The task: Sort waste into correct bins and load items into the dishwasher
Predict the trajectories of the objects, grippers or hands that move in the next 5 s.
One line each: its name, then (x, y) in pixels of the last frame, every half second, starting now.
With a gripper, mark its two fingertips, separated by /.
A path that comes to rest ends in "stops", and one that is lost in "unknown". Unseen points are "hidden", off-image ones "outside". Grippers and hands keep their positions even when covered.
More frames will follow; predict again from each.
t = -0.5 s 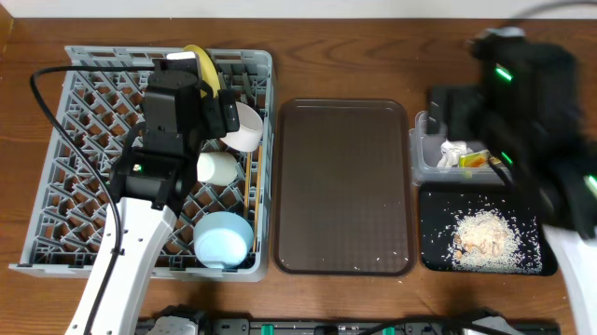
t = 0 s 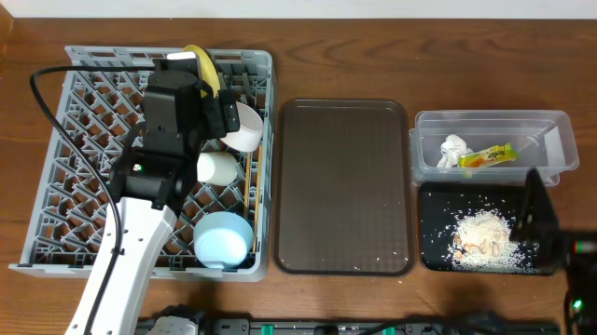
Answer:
robot's left gripper: (169, 93)/(222, 89) (169, 93)/(223, 89) (169, 93)/(223, 89) (169, 93)/(223, 89) (169, 94)/(223, 90) (169, 97)/(223, 94) (124, 148)/(186, 140) (124, 198)/(178, 186) (130, 178)/(183, 175) (158, 192)/(204, 186) (163, 188)/(213, 188)
robot's right gripper: (529, 164)/outside (467, 183)/(531, 174) (431, 190)/(480, 185) stops

